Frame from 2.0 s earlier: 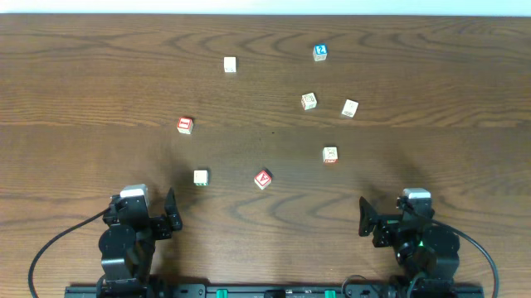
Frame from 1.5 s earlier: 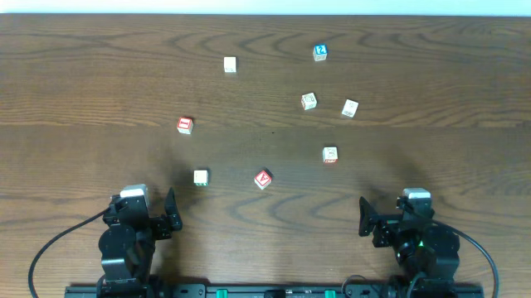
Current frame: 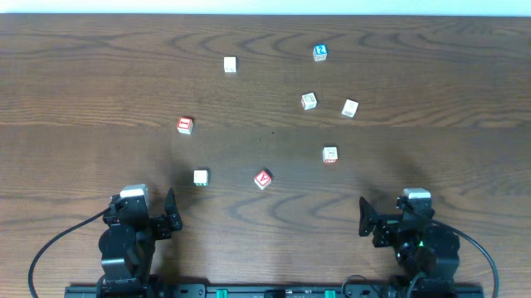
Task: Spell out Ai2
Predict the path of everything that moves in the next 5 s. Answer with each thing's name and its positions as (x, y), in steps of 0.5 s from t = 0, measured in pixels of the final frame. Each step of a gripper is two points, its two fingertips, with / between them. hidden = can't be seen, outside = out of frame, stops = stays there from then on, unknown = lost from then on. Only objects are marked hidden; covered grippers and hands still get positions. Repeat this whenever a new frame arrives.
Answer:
robot's left gripper: (129, 194)/(171, 190) (129, 194)/(171, 190) (129, 194)/(171, 190) (129, 194)/(171, 190) (129, 194)/(171, 190) (129, 194)/(171, 190) (129, 194)/(171, 190) (129, 194)/(171, 190) (143, 192)/(180, 188) (145, 175)/(183, 176) (151, 181)/(187, 180)
robot's right gripper: (363, 200)/(403, 198) (363, 200)/(403, 198) (365, 193)/(407, 191) (374, 176)/(412, 178) (402, 133)/(432, 141) (369, 51)/(400, 57) (341, 44)/(377, 37) (312, 60)/(335, 50) (277, 104)/(288, 98) (288, 87)/(305, 85) (303, 78)/(321, 79)

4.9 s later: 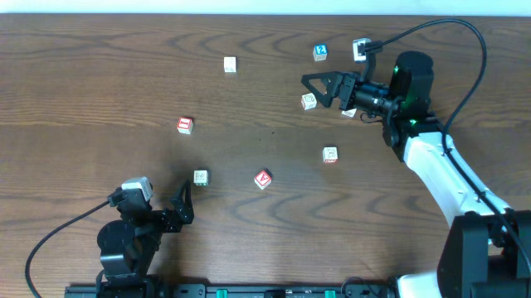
robot's left gripper: (151, 184)/(187, 182) (155, 167)/(189, 163) (150, 121)/(188, 115) (186, 109)/(222, 107) (178, 131)/(203, 102) (177, 138)/(197, 107) (179, 140)/(197, 109) (179, 139)/(195, 107) (180, 138)/(195, 105) (183, 142)/(194, 109) (179, 142)/(188, 111)
robot's right gripper: (303, 78)/(321, 78) (303, 77)/(320, 76) (304, 78)/(320, 78) (303, 79)/(320, 79) (303, 82)/(320, 82) (303, 86)/(320, 86) (308, 101)/(333, 101) (315, 102)/(344, 103) (315, 104)/(344, 106) stops

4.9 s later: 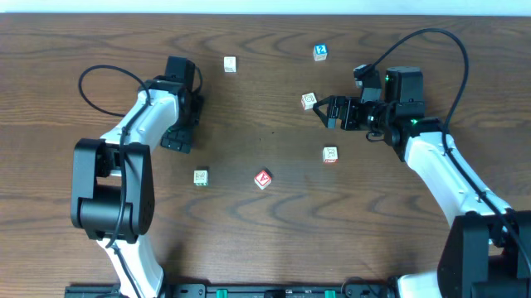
red letter I block: hidden (185, 126) hidden hidden hidden (184, 128) (184, 129) hidden hidden hidden (259, 115)
robot's left gripper: (181, 145)/(192, 111) (181, 135)/(186, 114) (183, 132)/(187, 120) (183, 133)/(186, 123) (182, 132)/(187, 124) (179, 130)/(187, 125) (178, 131)/(187, 127) (190, 125)/(199, 124) (226, 114)/(236, 114) (244, 109)/(254, 108) (252, 113)/(261, 113)
robot's right gripper: (315, 107)/(345, 108) (316, 107)/(346, 108) (316, 107)/(346, 108) (316, 107)/(346, 108) (317, 107)/(347, 108) (318, 106)/(348, 108) (319, 106)/(350, 108) (321, 105)/(352, 107) (346, 97)/(378, 104) (362, 99)/(391, 109) (367, 102)/(396, 114)

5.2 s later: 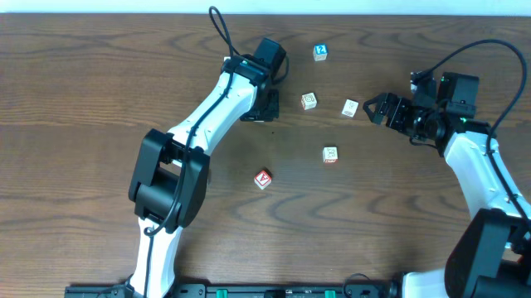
red letter I block: (259, 115) (268, 117) (271, 123) (273, 127) (273, 127) (272, 128) (273, 128) (273, 128) hidden hidden (274, 129)
robot's left gripper: (255, 114)/(264, 114) (265, 117)/(274, 117) (271, 125)/(280, 125) (270, 128)/(279, 128) (270, 128)/(279, 128) (270, 128)/(279, 128) (270, 128)/(279, 128) (270, 130)/(279, 130) (267, 132)/(284, 132) (266, 133)/(285, 133) (263, 132)/(282, 131)

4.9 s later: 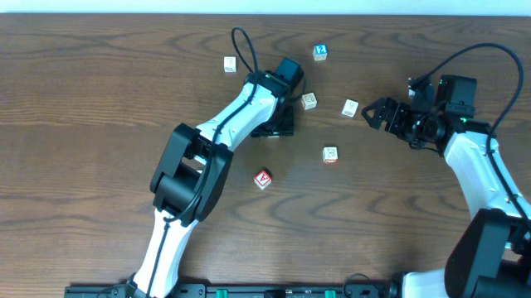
robot's left gripper: (264, 132)/(284, 132) (264, 113)/(287, 114) (262, 87)/(287, 89) (256, 96)/(280, 98) (255, 100)/(278, 101) (243, 95)/(266, 95) (208, 87)/(231, 84) (183, 84)/(212, 78) (178, 85)/(217, 77) stops
robot's right gripper: (364, 112)/(393, 125) (364, 112)/(393, 125) (364, 112)/(393, 125) (364, 112)/(393, 125) (364, 112)/(393, 125) (350, 105)/(381, 114) (335, 97)/(367, 101) (310, 106)/(343, 106) (313, 91)/(348, 90) (311, 53)/(347, 51) (303, 27)/(337, 26)

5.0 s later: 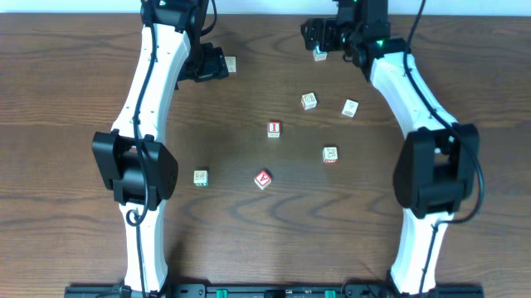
robot's right gripper: (303, 27)/(337, 26) (304, 42)/(337, 42) (306, 49)/(337, 49) (307, 47)/(337, 47) (307, 51)/(337, 52) (310, 54)/(330, 54) (314, 54)/(327, 54) (315, 54)/(325, 54) (316, 54)/(325, 54) (314, 49)/(323, 49) (316, 47)/(324, 47)

